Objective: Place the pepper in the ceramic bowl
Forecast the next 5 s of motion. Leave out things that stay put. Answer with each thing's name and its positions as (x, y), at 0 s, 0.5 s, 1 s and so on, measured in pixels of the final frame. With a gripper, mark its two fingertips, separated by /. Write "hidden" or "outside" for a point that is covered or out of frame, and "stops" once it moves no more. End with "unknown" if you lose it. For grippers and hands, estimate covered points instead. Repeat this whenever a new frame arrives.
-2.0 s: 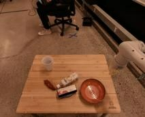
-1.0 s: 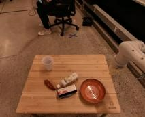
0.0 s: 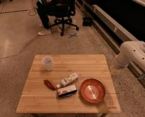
robot's right gripper: (108, 75)/(107, 67) (109, 75)/(107, 67) (108, 75)/(106, 68) (107, 75)/(106, 67) (105, 75)/(103, 68) (106, 76)/(104, 68) (106, 75)/(104, 67) (106, 74)/(105, 66) (106, 74)/(104, 66) stops

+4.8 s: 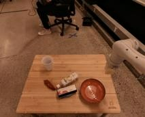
robot's right gripper: (104, 75)/(102, 67) (104, 74)/(102, 66) (104, 75)/(103, 67) (102, 75)/(101, 67) (103, 75)/(102, 67) (105, 75)/(103, 67) (103, 75)/(101, 67) (103, 75)/(101, 67) (105, 75)/(103, 66) (98, 74)/(97, 66) (99, 75)/(97, 66)

